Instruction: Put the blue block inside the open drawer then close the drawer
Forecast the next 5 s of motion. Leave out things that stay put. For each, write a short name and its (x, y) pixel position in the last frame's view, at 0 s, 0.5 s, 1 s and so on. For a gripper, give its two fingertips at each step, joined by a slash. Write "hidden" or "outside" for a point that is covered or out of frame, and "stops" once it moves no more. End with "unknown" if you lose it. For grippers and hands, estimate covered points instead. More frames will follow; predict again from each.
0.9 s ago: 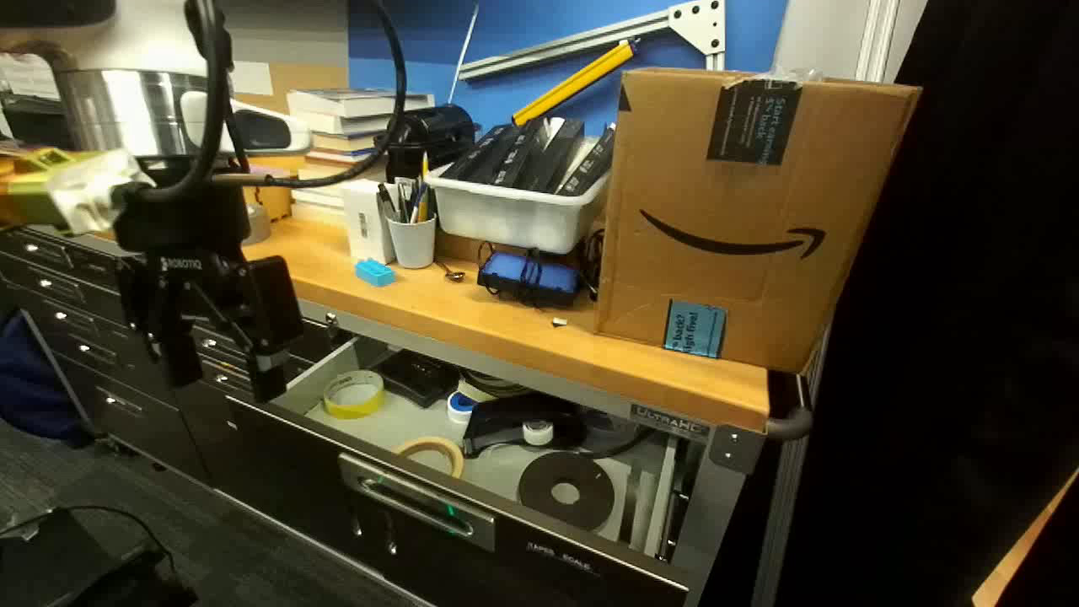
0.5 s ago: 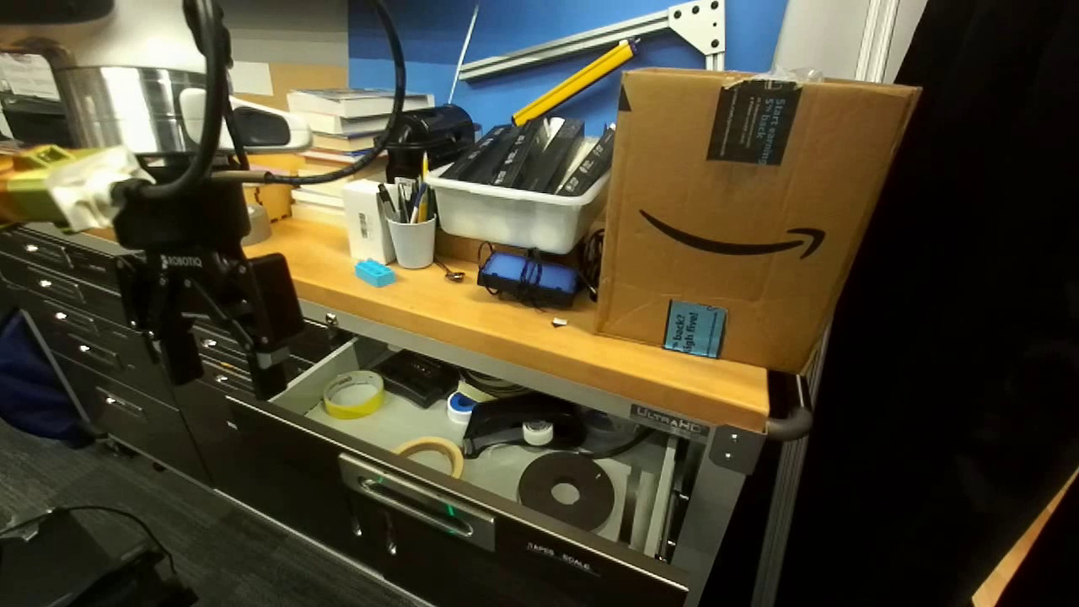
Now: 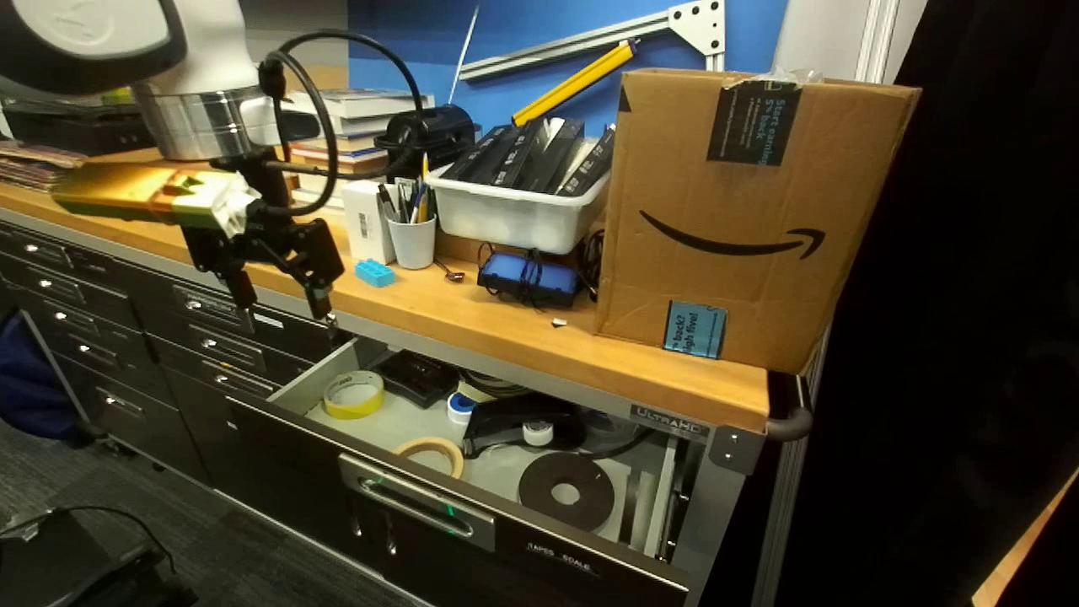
blue block: (374, 271) (374, 271) (376, 271) (389, 268) (388, 270) (387, 272) (384, 310) (380, 403) hidden hidden hidden
gripper: (322, 314)/(252, 306) (363, 282)/(303, 278) (384, 270)/(332, 267) (402, 266)/(354, 264) (410, 266)/(364, 263) (417, 273)/(378, 270) (403, 293)/(367, 290) (391, 390)/(352, 378) (395, 421)/(340, 397) (336, 518)/(272, 481) (379, 519)/(332, 478)

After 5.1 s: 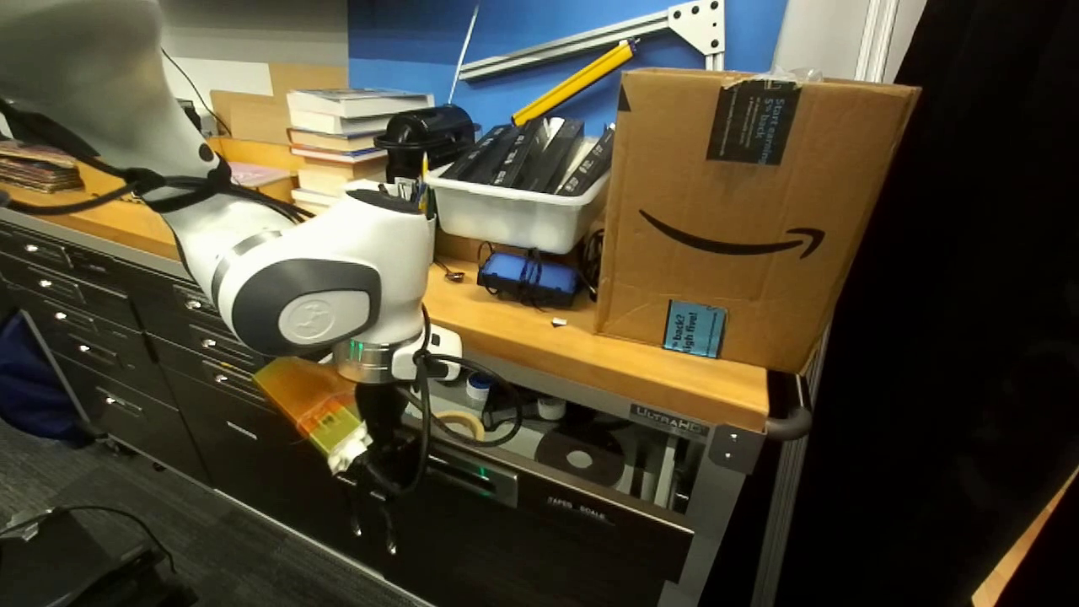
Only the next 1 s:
black drawer with silver handle: (491, 440) (512, 412) (519, 404)
gripper: (391, 498)/(348, 458) (429, 415)/(393, 386) (446, 391)/(408, 368)

